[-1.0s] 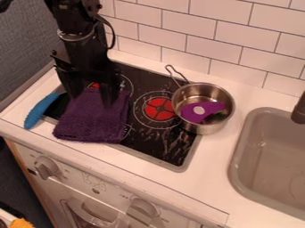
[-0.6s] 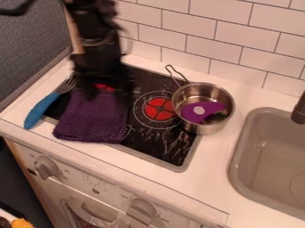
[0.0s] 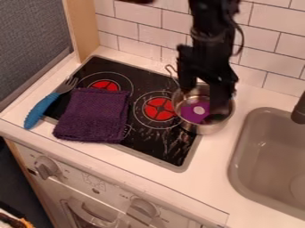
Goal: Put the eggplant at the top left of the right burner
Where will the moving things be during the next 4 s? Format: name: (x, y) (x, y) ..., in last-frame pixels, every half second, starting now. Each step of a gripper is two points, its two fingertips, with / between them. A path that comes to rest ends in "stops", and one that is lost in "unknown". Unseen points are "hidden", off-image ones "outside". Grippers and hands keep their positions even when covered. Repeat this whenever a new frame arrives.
purple toy eggplant: (202, 112) (202, 112) (200, 111) (195, 111) (161, 89) (118, 62) (93, 52) (92, 67) (91, 75)
black robot gripper: (186, 92)/(216, 110) (189, 98)/(216, 120) (183, 103)/(209, 122) (181, 106)/(204, 123) (147, 87)/(170, 100) (106, 62)/(129, 72) (81, 53)/(104, 60) (80, 68)/(103, 74) (79, 78)/(103, 83)

